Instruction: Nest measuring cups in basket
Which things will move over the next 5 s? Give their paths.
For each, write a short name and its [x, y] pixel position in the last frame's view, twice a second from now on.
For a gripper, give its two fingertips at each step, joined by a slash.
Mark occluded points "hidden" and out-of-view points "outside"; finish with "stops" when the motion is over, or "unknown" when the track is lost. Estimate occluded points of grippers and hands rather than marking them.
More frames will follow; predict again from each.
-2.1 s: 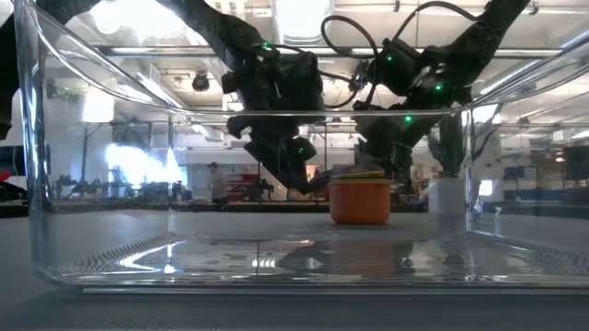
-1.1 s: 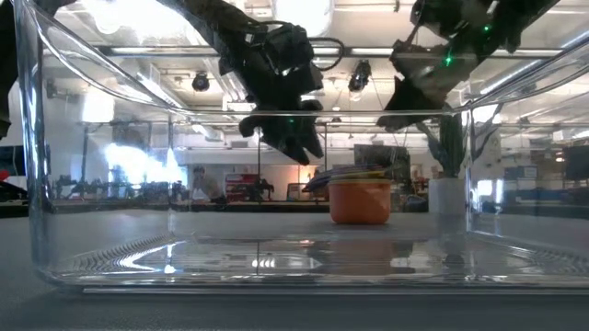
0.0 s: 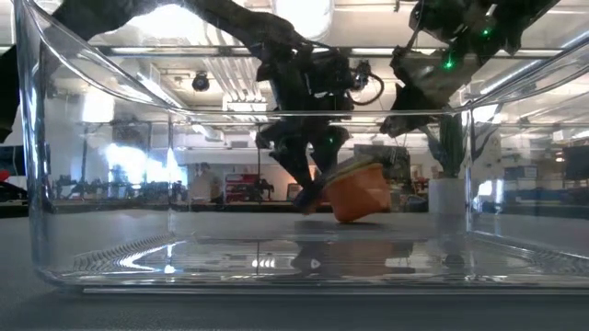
nested stack of colorful measuring cups: [351, 189] [349, 189] [349, 189] [349, 189] [350, 189] [346, 188] [338, 184] [332, 185] [329, 189] [337, 190] [326, 178]
robot's left gripper: [334, 186]/[312, 190] [328, 180]/[308, 180] [316, 182]/[302, 179] [313, 200]/[304, 199] [316, 211]/[312, 215] [313, 216]/[311, 219] [296, 209]/[295, 210] [292, 203]/[292, 203] [291, 201]/[291, 201] [301, 200]/[301, 201] [290, 195]/[290, 196]
robot's right gripper: [380, 132]/[387, 136] [382, 134]/[389, 137] [382, 135]/[389, 138] [385, 137]/[392, 140] [385, 137]/[392, 140] [384, 137]/[392, 140] [384, 137]/[392, 140] [385, 137]/[392, 140] [386, 138]/[393, 141] [397, 147]/[404, 150] [397, 133]/[403, 138]

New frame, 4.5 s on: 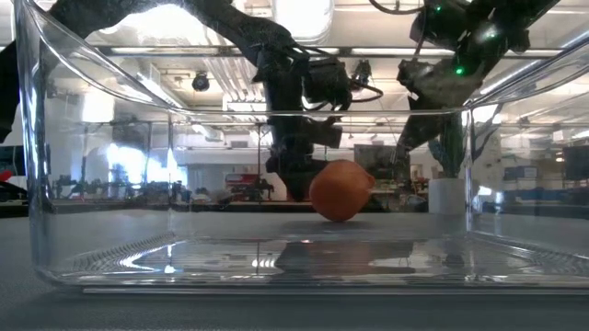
nested stack of colorful measuring cups: [337, 190] [326, 178] [317, 169] [320, 176] [323, 184] [325, 190] [325, 194] [325, 195] [326, 195] [328, 194] [330, 192]
robot's left gripper: [301, 200]/[301, 201] [290, 195]/[290, 196] [286, 181]/[286, 182] [307, 160]/[308, 161] [309, 157]/[309, 158] [289, 188]/[290, 190] [285, 192]/[285, 202] [287, 176]/[287, 194] [287, 185]/[289, 187] [293, 197]/[292, 197] [300, 199]/[299, 199]
robot's right gripper: [397, 147]/[404, 150] [397, 133]/[403, 138] [396, 109]/[398, 123] [404, 99]/[403, 119] [383, 102]/[382, 115] [371, 121]/[372, 131] [373, 125]/[374, 135] [373, 125]/[375, 136] [374, 126]/[375, 136] [373, 126]/[375, 136] [377, 131]/[378, 141]

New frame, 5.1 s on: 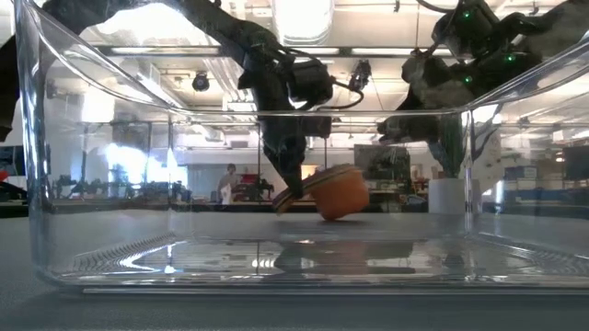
nested stack of colorful measuring cups: [332, 192] [342, 194] stops
robot's right gripper: [377, 132]/[378, 142] [377, 132]/[378, 142] [377, 131]/[378, 141] [377, 131]/[378, 141] [377, 131]/[378, 141] [377, 131]/[378, 141] [377, 131]/[378, 141] [377, 131]/[378, 141] [377, 122]/[378, 134] [383, 96]/[382, 110] [389, 91]/[388, 106]

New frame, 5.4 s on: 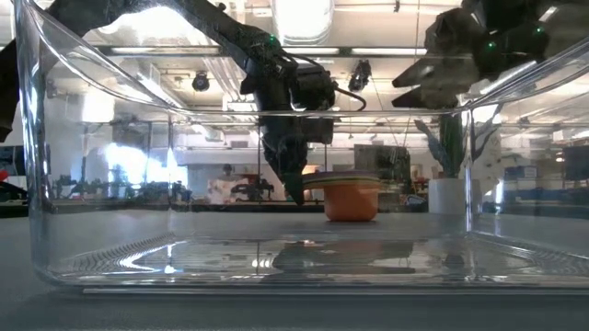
nested stack of colorful measuring cups: [345, 194] [346, 185] [341, 151] [316, 49] [318, 8] [349, 40] [365, 123] [366, 166] [370, 175] stops
robot's left gripper: [301, 204]/[301, 204] [301, 195]/[301, 193] [296, 167]/[295, 165] [255, 79]/[252, 67] [192, 7]/outside [230, 62]/[215, 35] [251, 158]/[241, 148] [244, 162]/[226, 147] outside outside [207, 12]/[207, 12]
robot's right gripper: [392, 85]/[391, 102] [407, 68]/[404, 89] [419, 72]/[415, 93] [429, 82]/[428, 101] [425, 85]/[428, 105] [424, 83]/[427, 104] [430, 87]/[431, 108] [430, 88]/[431, 108] [433, 70]/[430, 91] outside/[479, 7] outside

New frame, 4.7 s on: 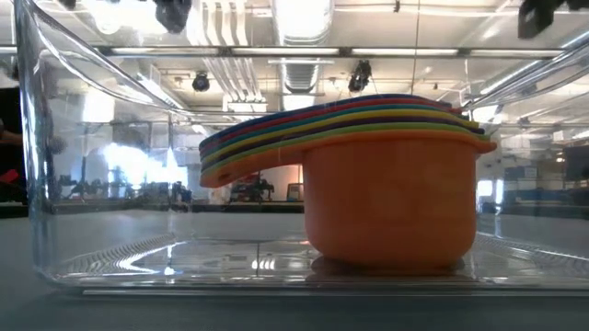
robot's left gripper: outside [205, 41]/[205, 41] [197, 67]/[197, 67] [204, 92]/[204, 92] [211, 133]/[211, 133] [208, 99]/[208, 99] [200, 83]/[200, 83] [181, 40]/[181, 40] outside outside outside
robot's right gripper: outside/[488, 1] [475, 5]/[475, 5] [463, 51]/[463, 51] [462, 74]/[462, 74] [463, 85]/[462, 85] [461, 87]/[461, 87] [460, 91]/[460, 91] stops

